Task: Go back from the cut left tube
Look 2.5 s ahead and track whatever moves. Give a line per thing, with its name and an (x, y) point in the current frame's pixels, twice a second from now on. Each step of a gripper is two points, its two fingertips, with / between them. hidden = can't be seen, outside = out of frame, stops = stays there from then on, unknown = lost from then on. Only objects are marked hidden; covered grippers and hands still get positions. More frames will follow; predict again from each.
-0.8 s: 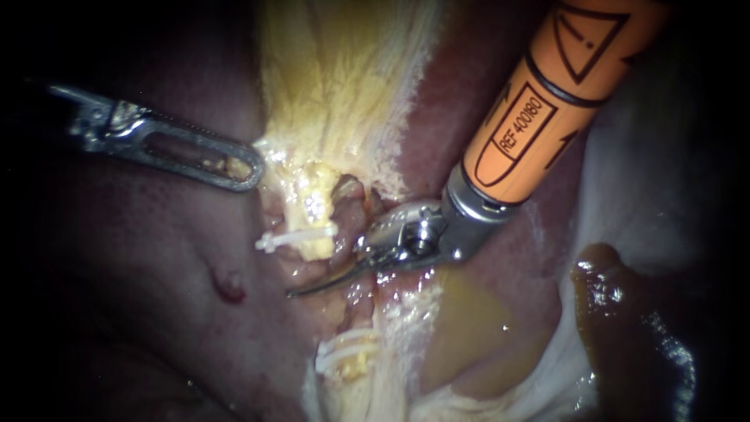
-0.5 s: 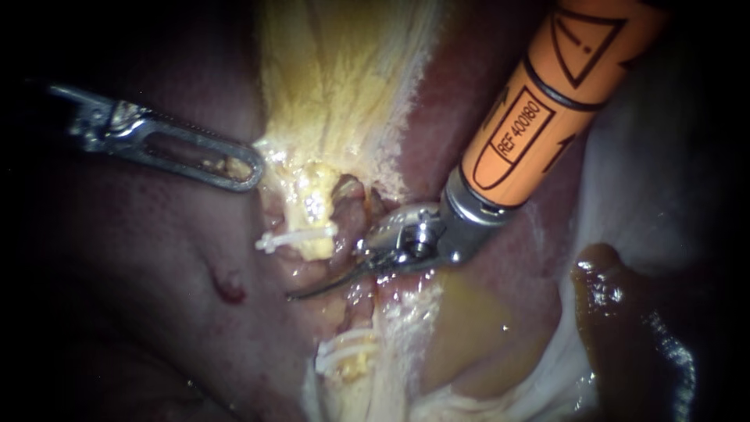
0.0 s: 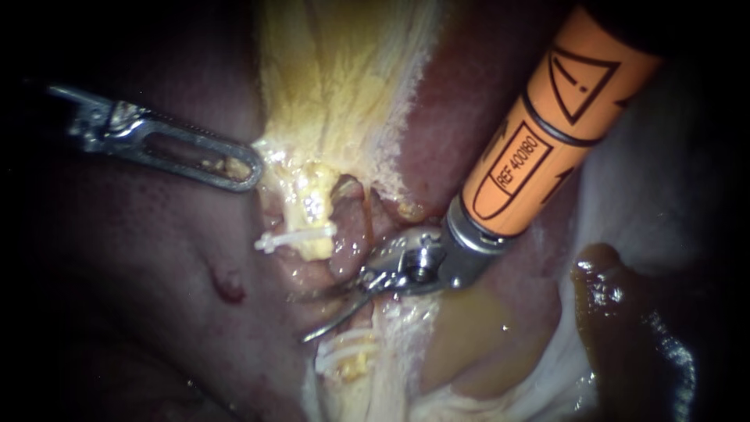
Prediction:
yellow gallbladder with clipped duct: (340, 103) (340, 103) (340, 103) (351, 104) (360, 106) (362, 108)
left gripper (forceps): (260, 169)/(258, 175) (260, 169)/(257, 175) (259, 169)/(257, 175) (292, 173)/(289, 179) (323, 180)/(320, 186) (332, 185)/(329, 191)
right gripper (scissors): (287, 299)/(302, 341) (364, 261)/(376, 315) (441, 223)/(450, 289) (459, 215)/(468, 283) stops

